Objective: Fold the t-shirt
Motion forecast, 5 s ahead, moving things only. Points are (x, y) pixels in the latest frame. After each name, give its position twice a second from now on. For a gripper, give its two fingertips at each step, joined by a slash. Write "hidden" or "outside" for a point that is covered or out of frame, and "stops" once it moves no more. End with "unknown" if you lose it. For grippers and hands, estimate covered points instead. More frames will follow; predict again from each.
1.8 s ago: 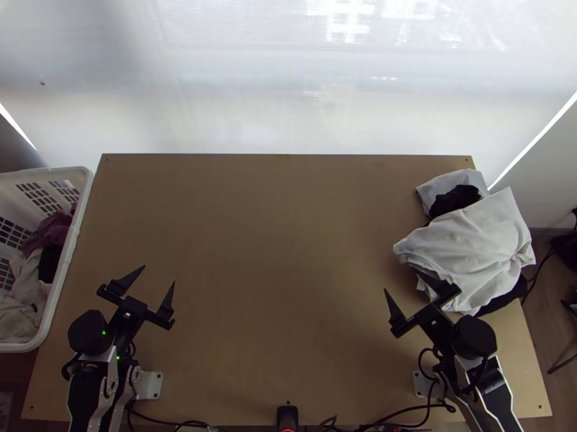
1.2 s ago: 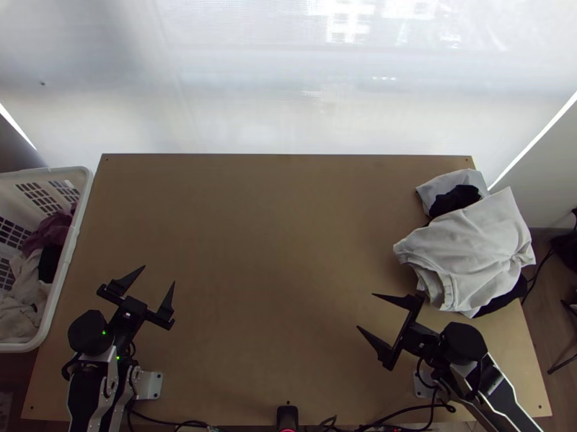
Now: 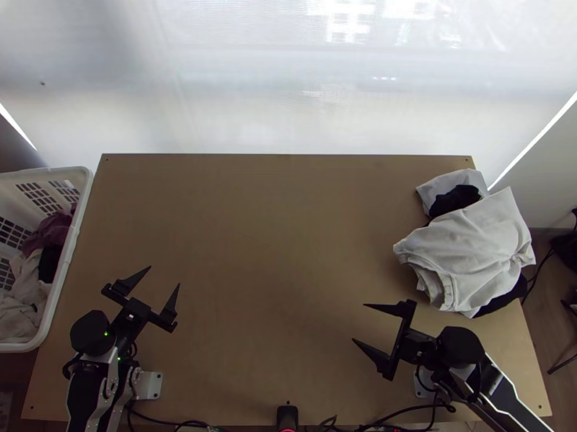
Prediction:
beige t-shirt: (18, 304) (18, 304) (18, 304) (18, 304) (18, 304) (18, 304) (18, 304) (18, 304) (18, 304) (21, 299) (30, 288)
robot's left gripper: (156, 270)/(184, 290) (159, 271)/(187, 291) (167, 273)/(193, 295) (111, 251)/(148, 259) outside/(15, 244) outside outside/(3, 275) (21, 291)/(41, 278) (42, 292)/(55, 284) (52, 284)/(52, 284) (59, 252)/(59, 252)
robot's right gripper: (350, 342)/(362, 305) (348, 354)/(356, 315) (350, 346)/(359, 309) (374, 293)/(398, 265) (410, 211)/(450, 192) (424, 189)/(469, 175) (431, 184)/(477, 169) (431, 184)/(478, 169) (431, 183)/(478, 168) (425, 189)/(471, 174) (418, 198)/(462, 184)

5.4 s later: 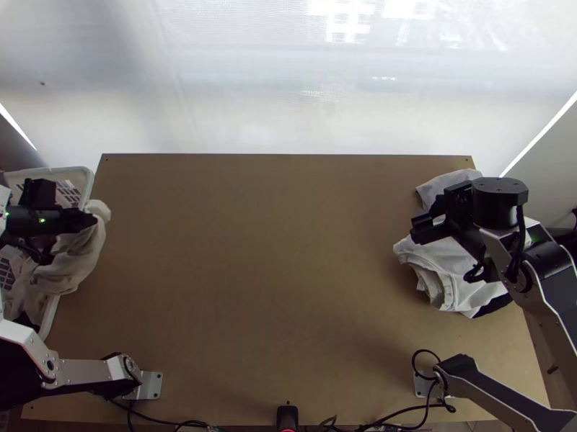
beige t-shirt: (52, 267) (122, 268) (187, 276) (253, 284) (279, 287) stops
robot's left gripper: (100, 221)/(100, 221) (219, 233)/(219, 233) (329, 276)/(329, 276) (383, 280)/(389, 291) (349, 241)/(367, 272) (225, 229)/(244, 253) (170, 245)/(190, 265) (165, 255)/(181, 271) (170, 245)/(189, 264) (196, 256)/(213, 277) (200, 259)/(212, 273)
robot's right gripper: (414, 209)/(457, 194) (412, 236)/(452, 220) (421, 262)/(460, 249) (432, 277)/(472, 266) (431, 275)/(470, 265) (415, 272)/(451, 260) (386, 285)/(415, 268) (376, 300)/(402, 280) (379, 309)/(404, 287) (373, 318)/(396, 295) (371, 316)/(391, 295)

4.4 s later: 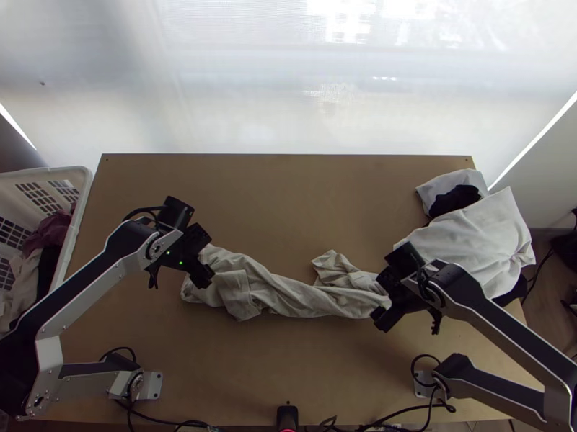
beige t-shirt: (279, 287) (279, 287) (279, 286) (283, 287) (298, 288) (318, 283) (336, 276) (350, 270) stops
robot's left gripper: (193, 256)/(211, 277) (199, 258)/(214, 275) (206, 269)/(207, 269) (213, 282)/(213, 283) (266, 305)/(267, 306) (344, 295)/(344, 296) (376, 274)/(389, 308) (324, 235)/(340, 267) (264, 200)/(281, 224) (277, 185)/(294, 209) (281, 173)/(298, 195)
robot's right gripper: (374, 318)/(397, 295) (371, 316)/(393, 294) (373, 309)/(375, 306) (368, 285)/(369, 285) (341, 232)/(342, 231) (320, 191)/(320, 191) (289, 190)/(312, 177) (316, 193)/(345, 179) (350, 256)/(378, 235) (373, 325)/(394, 295) (369, 358)/(378, 322)

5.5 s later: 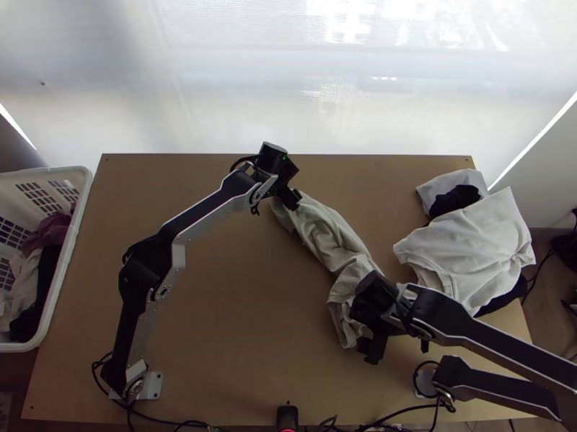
beige t-shirt: (350, 270) (350, 270) (349, 269) (348, 270) (347, 271) (331, 262) (298, 276) (292, 292) (286, 304) stops
robot's left gripper: (279, 170)/(297, 192) (277, 177)/(295, 198) (278, 182)/(293, 201) (278, 183)/(295, 204) (287, 198)/(288, 200) (265, 186)/(265, 186) (208, 213)/(208, 214) (194, 275)/(195, 275) (192, 281)/(209, 304) (177, 260)/(200, 282) (174, 262)/(198, 282)
robot's right gripper: (356, 343)/(365, 311) (356, 325)/(360, 313) (356, 296)/(356, 296) (375, 281)/(375, 281) (380, 280)/(380, 280) (381, 272)/(381, 272) (381, 274)/(381, 273) (388, 324)/(388, 324) (385, 341)/(393, 320) (377, 308)/(396, 286) (360, 300)/(379, 281)

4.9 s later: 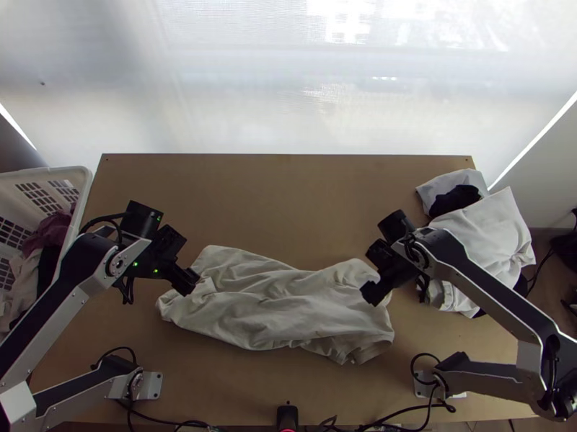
beige t-shirt: (282, 304) (282, 304) (282, 304) (282, 304) (282, 304) (265, 295) (259, 293) (257, 291) (262, 277) (259, 262) (253, 247)
robot's left gripper: (175, 261)/(199, 281) (173, 264)/(197, 284) (177, 246)/(201, 265) (200, 237)/(220, 255) (217, 249)/(220, 252) (202, 222)/(202, 222) (184, 219)/(184, 219) (176, 223)/(176, 223) (159, 215)/(159, 215) (122, 188)/(122, 188) (81, 197)/(81, 197)
robot's right gripper: (362, 298)/(382, 279) (358, 312)/(376, 294) (363, 317)/(378, 302) (365, 318)/(380, 302) (364, 315)/(379, 300) (366, 302)/(382, 287) (346, 296)/(364, 279) (332, 294)/(341, 284) (350, 242)/(351, 242) (372, 244)/(372, 244) (411, 235)/(411, 234)

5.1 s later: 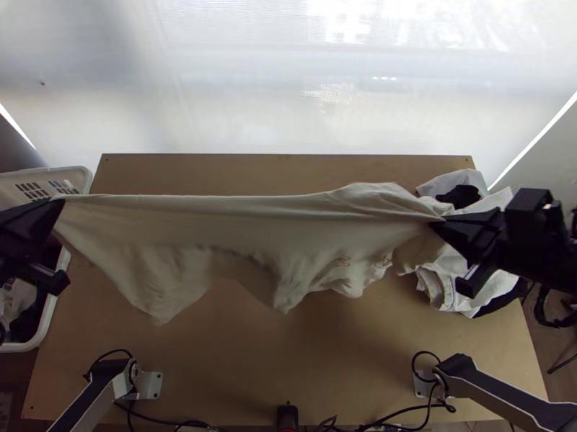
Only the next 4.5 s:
beige t-shirt: (250, 243) (256, 274) (263, 304) (265, 323) (261, 308) (261, 265) (272, 249) (276, 238) (278, 234) (280, 229)
robot's left gripper: (58, 198)/(58, 198) (5, 255)/(5, 255) outside outside (17, 272)/(17, 272) (114, 198)/(114, 198) (171, 177)/(171, 177) (185, 158)/(185, 158) (194, 155)/(194, 155) (199, 156)/(199, 156)
robot's right gripper: (430, 221)/(430, 220) (475, 231)/(476, 230) (510, 241)/(511, 240) (532, 261)/(533, 260) (473, 245)/(474, 244) (393, 219)/(394, 219) (377, 188)/(377, 188) (372, 164)/(372, 164) (369, 159)/(370, 158) (371, 157)/(371, 157)

